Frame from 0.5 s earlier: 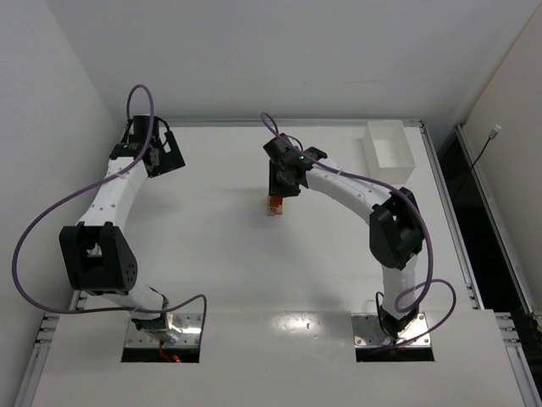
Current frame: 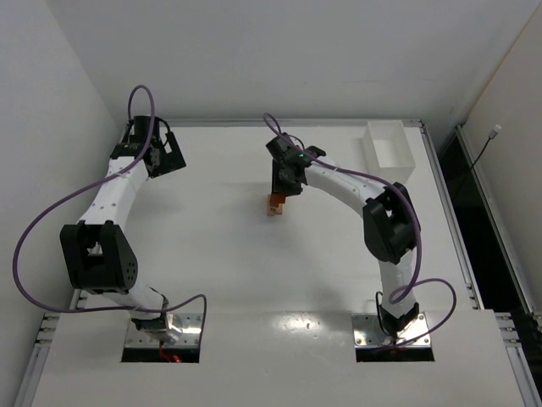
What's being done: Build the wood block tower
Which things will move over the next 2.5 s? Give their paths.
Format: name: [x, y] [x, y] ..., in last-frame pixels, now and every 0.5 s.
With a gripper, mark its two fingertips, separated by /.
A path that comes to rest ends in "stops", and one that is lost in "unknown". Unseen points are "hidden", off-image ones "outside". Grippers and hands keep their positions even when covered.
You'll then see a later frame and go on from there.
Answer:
robot's left gripper: [152, 176]/[180, 166] [155, 179]/[182, 169] [155, 179]/[183, 169] [156, 179]/[183, 169] [159, 178]/[187, 169] [162, 196]/[190, 191]
robot's right gripper: [277, 193]/[283, 193] [274, 187]/[281, 187] [272, 189]/[278, 189] [269, 189]/[279, 189] [263, 185]/[288, 181] [343, 191]/[370, 182]

